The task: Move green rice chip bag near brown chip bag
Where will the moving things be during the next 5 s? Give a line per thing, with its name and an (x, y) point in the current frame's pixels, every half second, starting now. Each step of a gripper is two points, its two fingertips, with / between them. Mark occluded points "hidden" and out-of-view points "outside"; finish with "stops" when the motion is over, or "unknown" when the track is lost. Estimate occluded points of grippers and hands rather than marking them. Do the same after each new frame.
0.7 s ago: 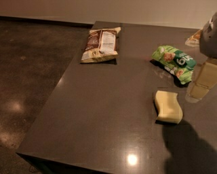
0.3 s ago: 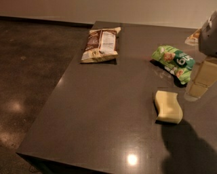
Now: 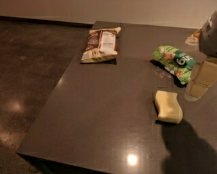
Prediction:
green rice chip bag: (181, 65) (181, 65) (181, 65) (181, 65) (181, 65) (181, 65) (181, 65) (180, 65) (173, 62) (162, 57) (151, 53)
robot gripper: (190, 98)/(188, 42) (181, 84)/(191, 39) (174, 73)/(191, 38) (172, 71)/(190, 41) (170, 70)/(188, 43) (169, 69)/(186, 45) (168, 69)/(184, 47) (168, 70)/(175, 61) (162, 68)/(167, 63) (153, 64)/(157, 60) (142, 60)/(146, 56)

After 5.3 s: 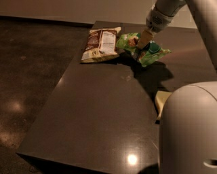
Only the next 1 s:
green rice chip bag: (143, 50) (137, 51) (135, 56)
robot gripper: (135, 57)/(139, 53) (130, 55)/(136, 48) (129, 50)/(141, 34)

